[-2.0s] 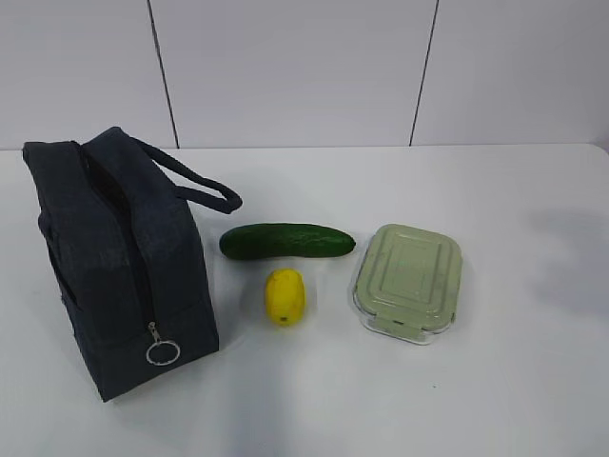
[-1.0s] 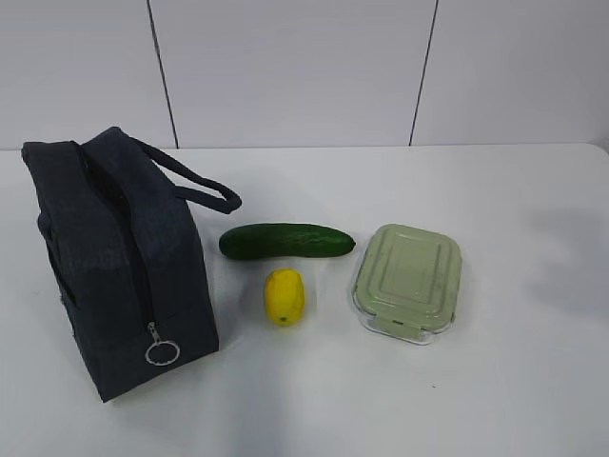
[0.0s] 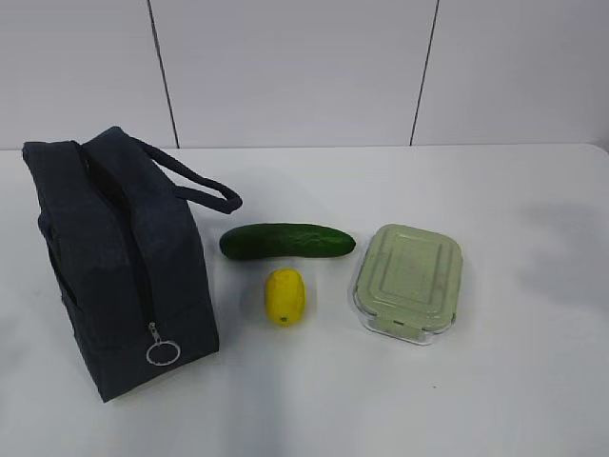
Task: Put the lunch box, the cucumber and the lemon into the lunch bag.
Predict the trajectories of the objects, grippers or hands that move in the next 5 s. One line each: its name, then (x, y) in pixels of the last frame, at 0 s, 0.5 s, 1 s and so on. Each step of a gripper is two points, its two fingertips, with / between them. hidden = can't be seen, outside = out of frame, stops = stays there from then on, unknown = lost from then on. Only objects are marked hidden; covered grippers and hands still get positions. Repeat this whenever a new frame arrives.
robot's right gripper: outside outside outside outside outside outside outside outside outside outside (597, 210)/outside

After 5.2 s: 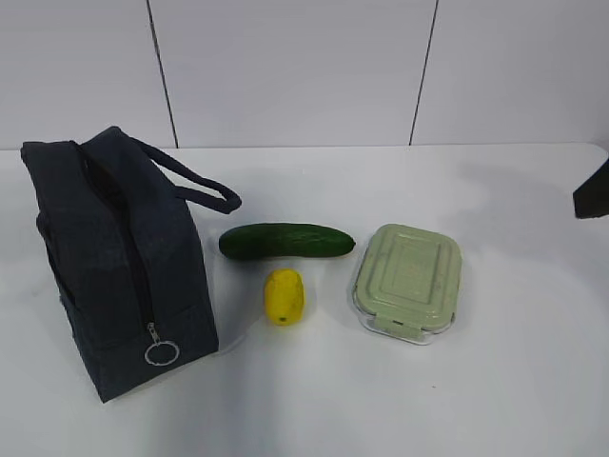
robot's right gripper: (580, 211)/outside (520, 217)/(576, 238) (484, 225)/(535, 247) (464, 244)/(509, 265) (445, 266)/(485, 287) (443, 271)/(477, 297) (429, 280)/(458, 305) (429, 274)/(456, 297) (434, 273)/(455, 299) stops

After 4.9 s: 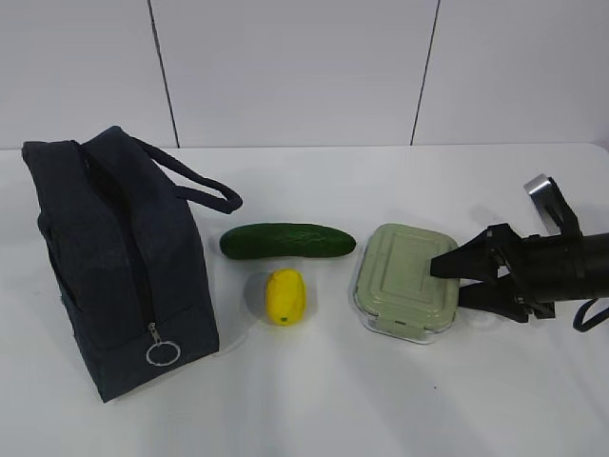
green-lidded lunch box: (408, 283) (408, 283) (408, 283) (408, 283) (399, 280) (397, 280) (396, 279) (393, 275) (390, 268) (391, 260) (408, 198)
robot's right gripper: (433, 270)/(455, 295) (434, 272)/(457, 296) (431, 277)/(454, 302) (427, 274)/(448, 300) (419, 277)/(437, 298) (417, 274)/(434, 295) (418, 275)/(434, 294) (417, 275)/(432, 293) (412, 266)/(424, 284) (414, 256)/(427, 276) (431, 192)/(445, 215)

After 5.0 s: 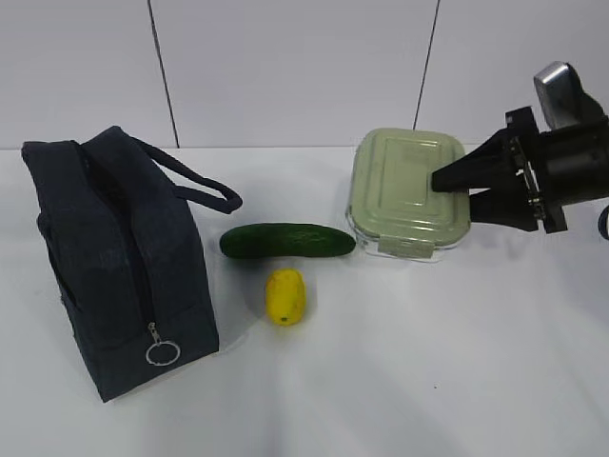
green-lidded lunch box: (409, 193) (416, 187) (416, 188) (415, 185) (394, 158) (313, 120) (223, 174) (166, 173) (164, 190) (144, 196) (133, 200)
navy lunch bag: (125, 262) (125, 262) (124, 262) (115, 260) (82, 253) (86, 268) (94, 270) (93, 273) (94, 273) (110, 251) (113, 241)
robot's left gripper: outside (17, 192)/(52, 163) (48, 193)/(63, 178) (58, 190)/(58, 190) (38, 161)/(38, 161) (59, 176)/(59, 176) (60, 178)/(60, 178) (58, 180)/(58, 180) (60, 156)/(60, 156) (98, 140)/(98, 140) (106, 133)/(106, 133)
robot's right gripper: (432, 188)/(447, 212) (440, 179)/(456, 202) (440, 179)/(456, 203) (440, 181)/(456, 206) (427, 142)/(448, 167) (335, 87)/(362, 116) (247, 153)/(282, 176) (186, 138)/(223, 160) (195, 174)/(230, 187) (156, 179)/(194, 190) (141, 176)/(180, 187)

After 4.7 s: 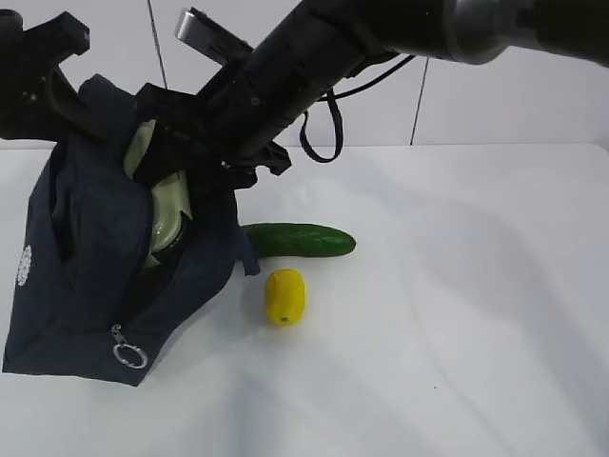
green-lidded lunch box: (136, 198) (131, 200) (123, 207) (165, 266) (152, 281) (123, 281) hidden (95, 288) stops
navy lunch bag: (115, 244) (112, 240) (108, 238) (155, 246) (144, 251) (114, 255) (92, 264) (95, 262) stops
yellow lemon: (285, 296) (285, 296) (285, 296) (323, 307) (336, 311) stops
robot's left gripper: (103, 136)/(104, 136) (109, 131)/(109, 131) (122, 123)/(122, 123) (121, 127)/(121, 127) (93, 136)/(93, 136) (60, 148)/(60, 148) (45, 170)/(45, 170) (46, 160)/(46, 160) (48, 153)/(48, 153) stops
robot's right gripper: (146, 178)/(185, 189) (139, 177)/(179, 187) (133, 179)/(173, 190) (110, 178)/(158, 192) (132, 150)/(178, 165) (252, 145)/(287, 135) (269, 189)/(295, 171) (302, 204)/(312, 182) (304, 230)/(308, 204) (309, 235)/(310, 206) (308, 240)/(309, 207)

